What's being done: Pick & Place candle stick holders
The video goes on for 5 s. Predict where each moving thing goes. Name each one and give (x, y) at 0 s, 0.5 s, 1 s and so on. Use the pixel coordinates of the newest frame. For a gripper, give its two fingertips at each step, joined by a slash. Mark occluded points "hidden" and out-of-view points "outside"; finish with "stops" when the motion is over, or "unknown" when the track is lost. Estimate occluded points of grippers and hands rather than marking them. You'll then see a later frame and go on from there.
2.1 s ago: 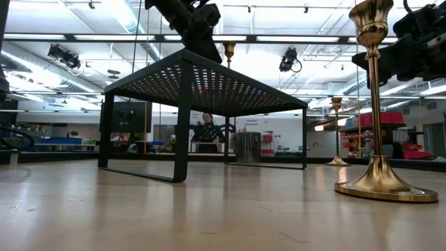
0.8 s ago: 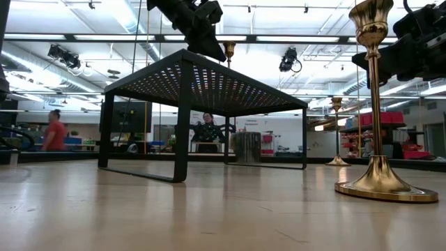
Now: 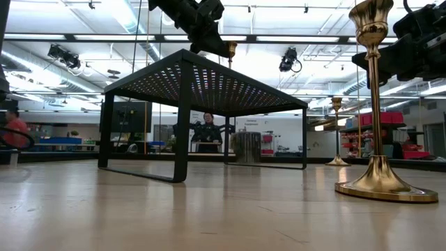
robot's left gripper: (228, 55)/(228, 55) (219, 63)/(219, 63) (212, 85)/(212, 85) (213, 87)/(213, 87) (217, 76)/(217, 76) (218, 75)/(218, 75) (211, 58)/(211, 58) (191, 25)/(191, 25) (171, 15)/(171, 15) outside outside

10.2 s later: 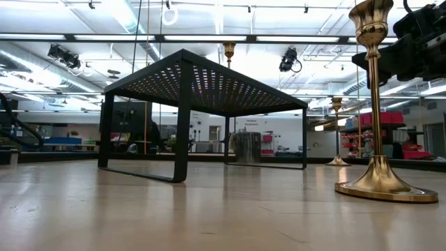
metal can with green label: hidden hidden hidden hidden hidden hidden (46, 13) (71, 18) (108, 25) (126, 27) (142, 35)
robot's left gripper: outside outside outside outside outside outside outside (112, 16)/outside (120, 24)/outside (129, 21)/outside (147, 33)/(149, 7)

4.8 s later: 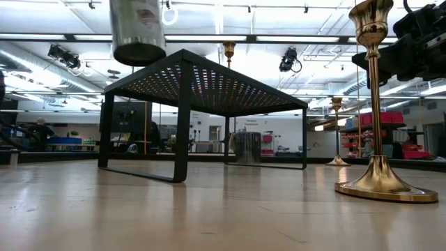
metal can with green label: (137, 28) (150, 45) (148, 54) (148, 56) stops
robot's left gripper: (142, 27)/outside (152, 42)/(155, 21) (152, 53)/(152, 35) (153, 54)/(152, 38) (156, 54)/(154, 36) (156, 54)/(154, 35) (156, 54)/(153, 36) (156, 54)/(153, 35) (157, 54)/(153, 38) (157, 51)/(153, 34) (152, 31)/(150, 9)

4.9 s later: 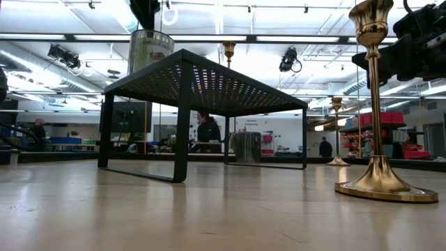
robot's left gripper: (152, 37)/(149, 17) (147, 10)/outside outside outside outside outside (108, 20)/(107, 20) (114, 34)/(113, 34) (113, 34)/(113, 34) (114, 35)/(114, 35) (109, 32)/(109, 32)

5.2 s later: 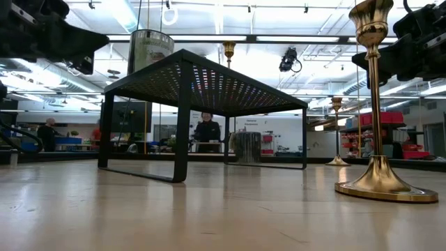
robot's left gripper: (107, 38)/(106, 38) (107, 39)/(107, 39) (113, 54)/(112, 54) (117, 64)/(116, 63) (118, 72)/(117, 72) (118, 70)/(117, 69) (118, 69)/(117, 68) (117, 58)/(115, 57) stops

